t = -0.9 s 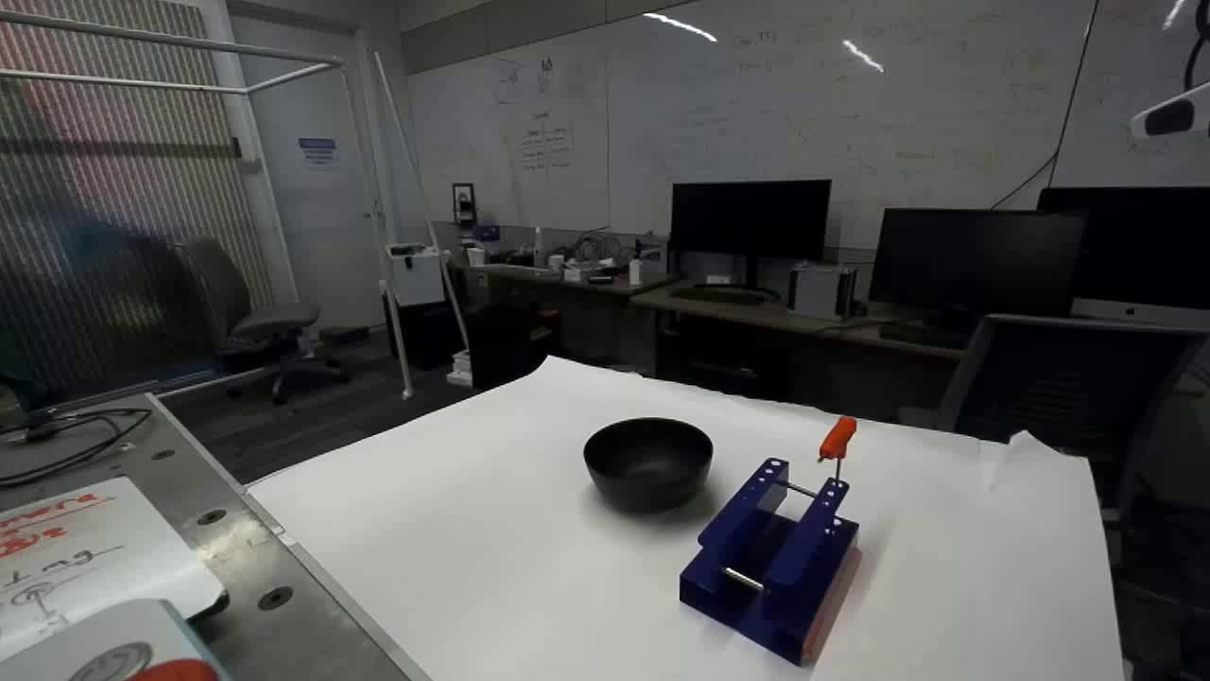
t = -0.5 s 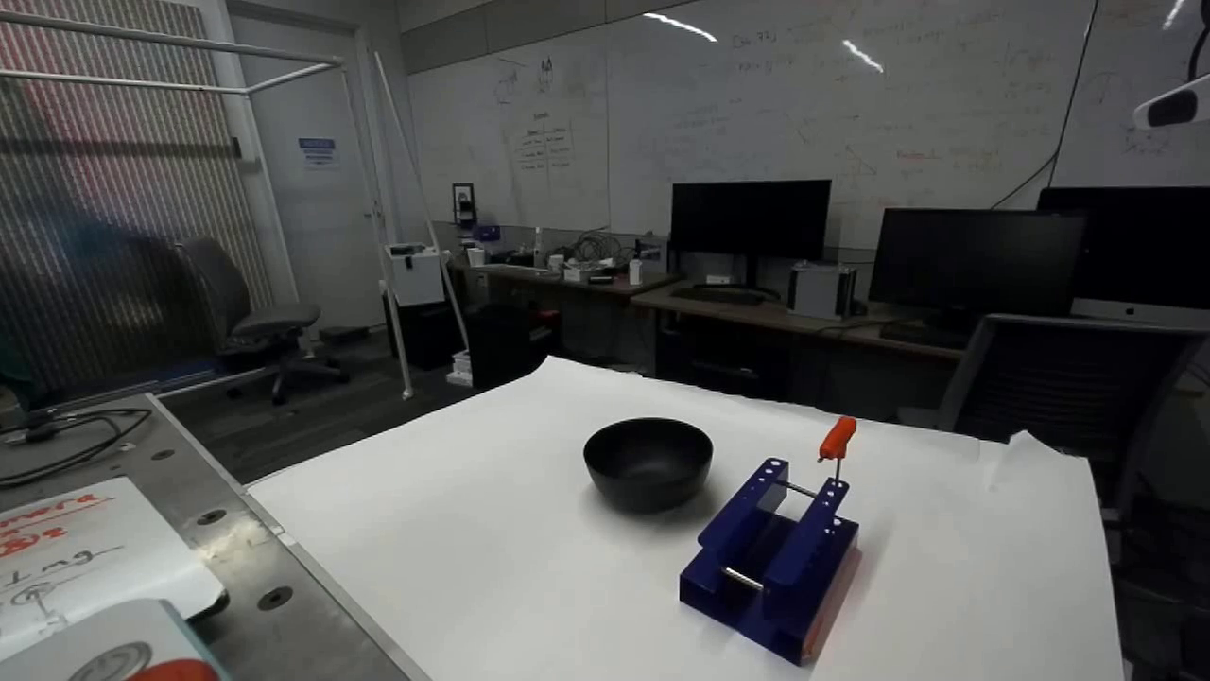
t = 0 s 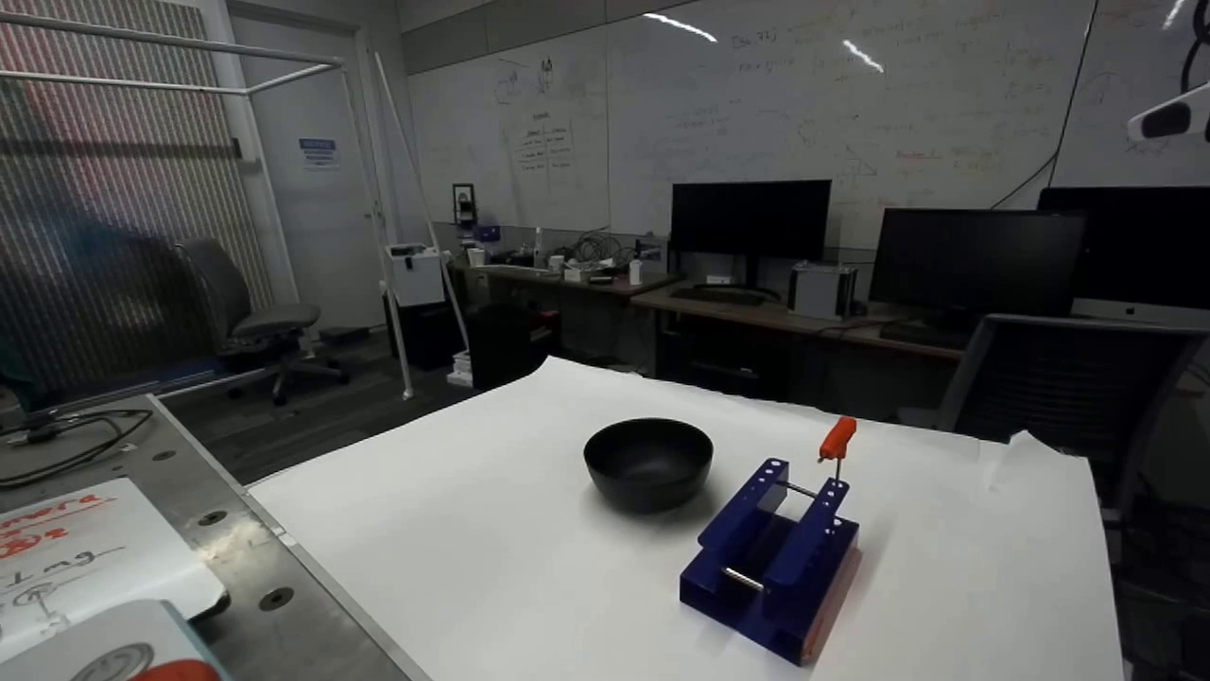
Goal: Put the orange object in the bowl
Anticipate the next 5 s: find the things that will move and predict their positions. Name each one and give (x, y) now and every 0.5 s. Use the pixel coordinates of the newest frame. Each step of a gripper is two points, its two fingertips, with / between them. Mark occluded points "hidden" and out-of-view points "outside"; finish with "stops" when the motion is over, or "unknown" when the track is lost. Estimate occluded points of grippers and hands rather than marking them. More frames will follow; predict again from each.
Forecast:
orange T-handle hex key: (838, 450) (838, 450) (838, 450) (838, 450) (838, 450) (841, 452) (856, 451) (879, 414) (841, 346) (767, 340) (738, 391)
blue metal tool stand: (771, 562) (771, 562) (771, 562) (771, 562) (771, 562) (771, 562) (784, 559) (809, 556) stops
gripper: outside outside (1108, 360)/(1113, 411) (964, 386)/(913, 427) (873, 397)/(801, 415) (877, 436)/(815, 452) (858, 455)/(840, 460) (897, 421)/(883, 430) (851, 324)/(840, 330) (746, 336)/(734, 340) (699, 443)/(688, 447)

